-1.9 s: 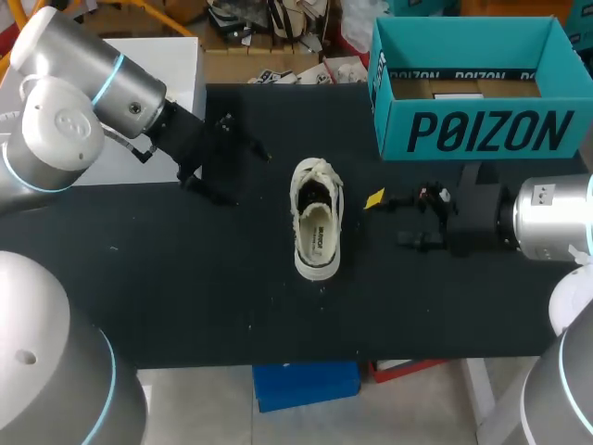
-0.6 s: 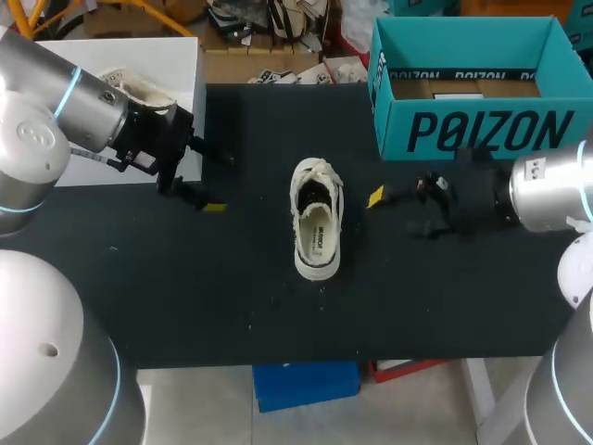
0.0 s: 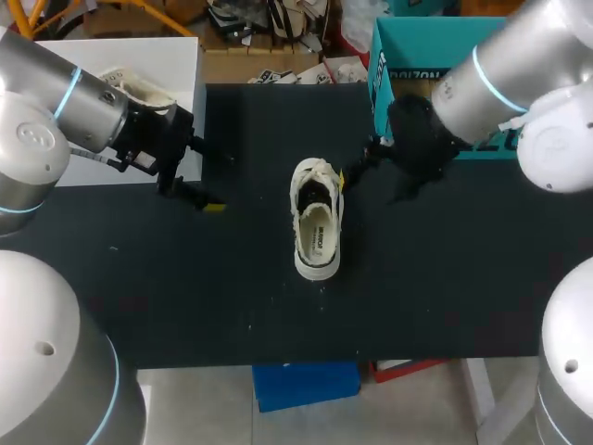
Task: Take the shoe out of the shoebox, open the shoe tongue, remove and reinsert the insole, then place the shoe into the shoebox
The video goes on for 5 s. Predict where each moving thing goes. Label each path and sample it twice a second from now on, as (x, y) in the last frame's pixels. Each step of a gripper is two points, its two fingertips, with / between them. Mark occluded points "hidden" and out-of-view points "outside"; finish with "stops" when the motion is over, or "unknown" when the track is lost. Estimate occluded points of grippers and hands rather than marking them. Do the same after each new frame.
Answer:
black and white canvas shoe: (317, 219) (317, 219) (317, 219) (317, 219) (317, 219) (317, 219) (317, 219) (317, 219) (316, 218) (317, 203) (336, 150)
robot's right gripper: (342, 189)/(383, 200) (337, 187)/(384, 189) (332, 193)/(371, 189) (329, 189)/(364, 185) (330, 196)/(363, 192) (329, 210)/(359, 207) (329, 217)/(352, 215) (336, 219)/(337, 219) (336, 219)/(337, 219) (333, 201)/(334, 201) (356, 138)/(356, 137)

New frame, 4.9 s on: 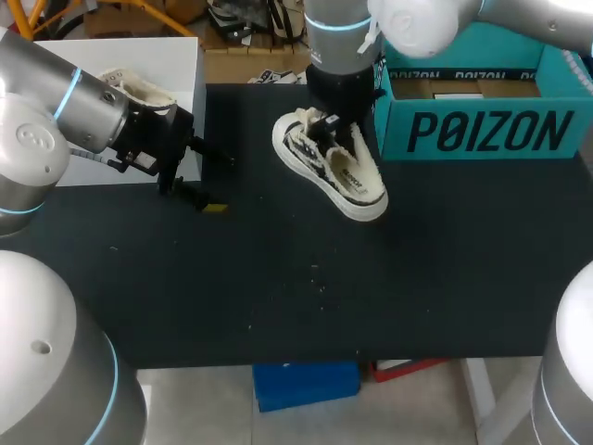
black and white canvas shoe: (331, 163) (358, 97) (377, 85) (381, 79) (413, 53) (456, 41) (477, 50) (473, 70) (469, 90) (466, 106) (466, 112)
robot's right gripper: (350, 153)/(351, 153) (374, 85)/(375, 84) (386, 74)/(386, 73) (391, 65)/(391, 65) (418, 41)/(418, 40) (465, 28)/(465, 27) (483, 38)/(483, 37) (478, 61)/(478, 60) (471, 84)/(470, 84) (467, 103)/(467, 103) (466, 110)/(466, 105)

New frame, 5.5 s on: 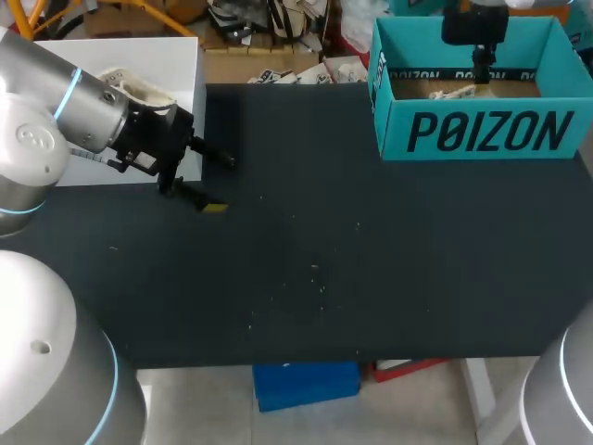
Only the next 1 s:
robot's right gripper: (478, 92)/(476, 76) (476, 67)/(480, 51) (444, 76)/(456, 59)

